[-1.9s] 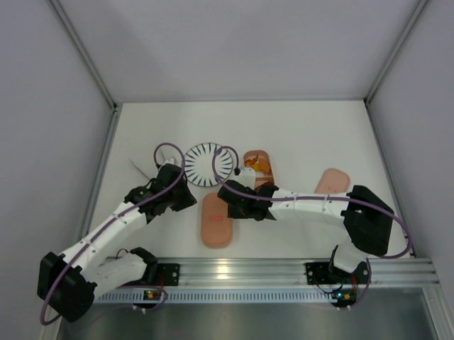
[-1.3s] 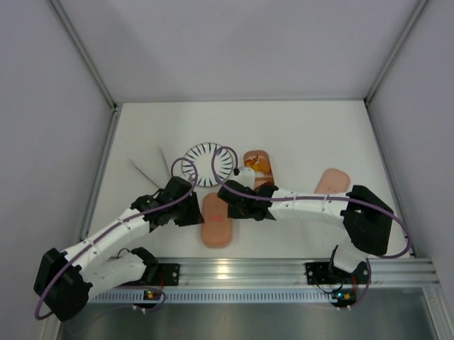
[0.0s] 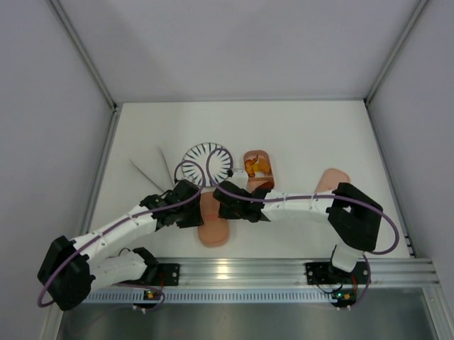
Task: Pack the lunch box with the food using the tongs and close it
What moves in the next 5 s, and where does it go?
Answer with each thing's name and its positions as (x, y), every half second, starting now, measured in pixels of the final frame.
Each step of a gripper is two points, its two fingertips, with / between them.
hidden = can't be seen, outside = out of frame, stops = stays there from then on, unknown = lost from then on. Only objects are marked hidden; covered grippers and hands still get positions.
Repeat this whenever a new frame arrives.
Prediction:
pink lid with strawberry pattern: (331, 191) (331, 191) (331, 191) (331, 191) (331, 191) (331, 191) (331, 190) (330, 188) (324, 186) (320, 187) (319, 187)
robot's left gripper: (195, 224)/(202, 223) (195, 224)/(202, 223) (199, 203)/(209, 201) (214, 186)/(224, 186) (234, 180)/(243, 180) (238, 178)/(248, 179) (239, 179)/(248, 180) (239, 180)/(248, 181) (240, 181)/(249, 182) (244, 183)/(253, 184) (260, 196)/(270, 198)
robot's right gripper: (220, 211)/(227, 211) (228, 207)/(236, 207) (254, 184)/(262, 186) (325, 171)/(332, 178) (344, 191)/(351, 198) (344, 186)/(351, 192) (344, 188)/(350, 193) (347, 187)/(349, 189) (342, 186)/(342, 187) (338, 182)/(338, 183) (335, 183)/(335, 183)

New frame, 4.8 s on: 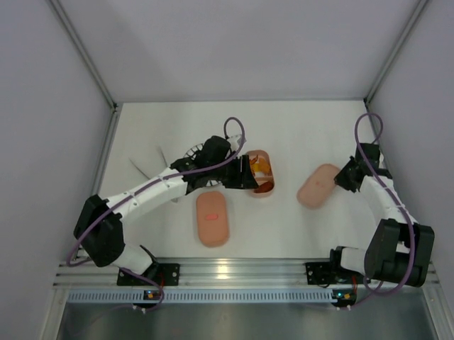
pink lid with strawberry pattern: (319, 186) (317, 189) (317, 190) (314, 191) (311, 190) (300, 190) (296, 190) (294, 181) stops
robot's left gripper: (249, 187)/(258, 187) (283, 201)/(297, 208) (303, 199)/(319, 211) (306, 197)/(322, 210) (302, 203)/(312, 213) (309, 210)/(311, 212) (309, 212)/(309, 212) (309, 194)/(309, 194) (308, 188)/(308, 188) stops
robot's right gripper: (337, 182)/(337, 182) (334, 183)/(334, 183) (334, 182)/(334, 182) (333, 183)/(334, 184) (335, 180)/(337, 181) (335, 181)/(336, 182) (339, 172)/(340, 173) (334, 174)/(338, 178) (318, 174)/(325, 181) (310, 167)/(316, 175) (298, 173)/(304, 181)

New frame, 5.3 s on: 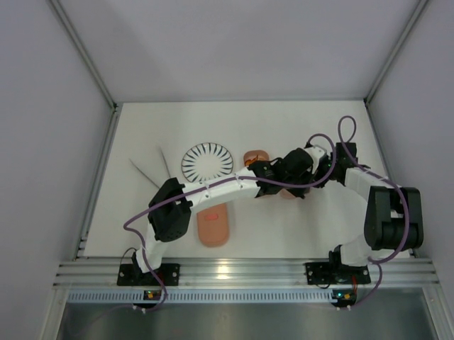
pink lid with strawberry pattern: (294, 178) (291, 179) (292, 178) (294, 166) (294, 169) (295, 171) (298, 172) (280, 169) (251, 163) (253, 165) (257, 167)
robot's left gripper: (308, 190)/(308, 190) (302, 191)/(302, 191) (295, 187)/(304, 193) (282, 182)/(297, 196) (279, 184)/(293, 197) (291, 186)/(293, 188) (296, 187)/(298, 189) (279, 183)/(282, 184) (250, 171)/(252, 170) (262, 169)/(264, 168) (258, 174)/(259, 172)
robot's right gripper: (297, 173)/(300, 179) (295, 172)/(295, 173) (303, 164)/(304, 166) (306, 151)/(307, 152) (303, 154)/(305, 155) (303, 154)/(304, 156) (301, 146)/(313, 153) (327, 130)/(338, 140) (327, 145)/(338, 154) (322, 155)/(335, 162) (321, 156)/(334, 162)

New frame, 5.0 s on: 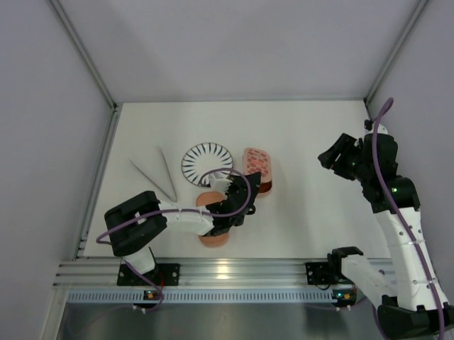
robot's left gripper: (258, 174)/(259, 172) (257, 176)/(258, 175) (257, 179)/(258, 177) (258, 182)/(261, 174) (257, 185)/(261, 174) (252, 194)/(258, 181) (247, 195)/(256, 183) (217, 162)/(220, 160) (224, 169)/(224, 169) (238, 178)/(238, 178) (242, 180)/(242, 180)
robot's right gripper: (321, 156)/(334, 162) (321, 156)/(334, 162) (320, 157)/(333, 163) (319, 158)/(332, 164) (319, 158)/(332, 164) (318, 162)/(332, 168) (317, 165)/(331, 171) (312, 168)/(322, 172) (299, 165)/(302, 167) (284, 170)/(286, 171) (275, 172)/(276, 172)

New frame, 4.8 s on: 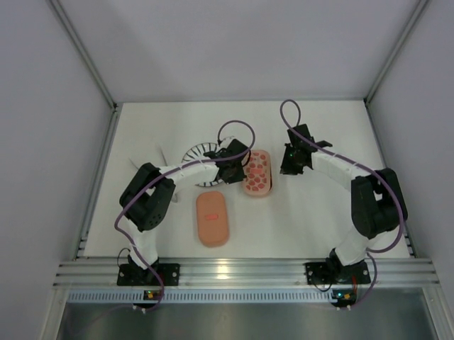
robot's left gripper: (240, 180)/(240, 180) (242, 179)/(242, 179) (243, 172)/(243, 172) (244, 165)/(244, 165) (244, 166)/(244, 166) (243, 167)/(243, 167) (238, 173)/(238, 173) stops
robot's right gripper: (281, 172)/(283, 172) (272, 171)/(274, 171) (273, 168)/(274, 168) (270, 162)/(271, 163) (270, 162)/(271, 162) (271, 158)/(273, 159) (282, 171)/(285, 172) (280, 177)/(282, 177) (273, 164)/(275, 165) (272, 163)/(274, 163) (274, 162)/(278, 163)

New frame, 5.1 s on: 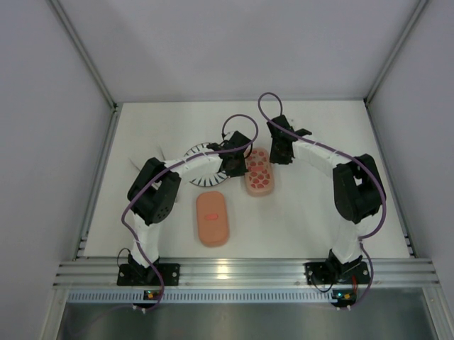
robot's left gripper: (241, 174)/(241, 174) (241, 174)/(241, 174) (241, 174)/(241, 174) (241, 174)/(241, 174) (241, 174)/(241, 174) (231, 170)/(231, 170) (232, 171)/(232, 171) (234, 169)/(234, 169) (236, 167)/(236, 167) (239, 170)/(239, 170) (241, 171)/(241, 171)
robot's right gripper: (275, 162)/(278, 163) (273, 164)/(277, 164) (272, 164)/(276, 165) (274, 164)/(279, 164) (276, 161)/(281, 162) (276, 154)/(281, 155) (268, 167)/(273, 168) (265, 169)/(269, 170) (271, 158)/(276, 158) (277, 156)/(281, 157) (272, 157)/(275, 157)

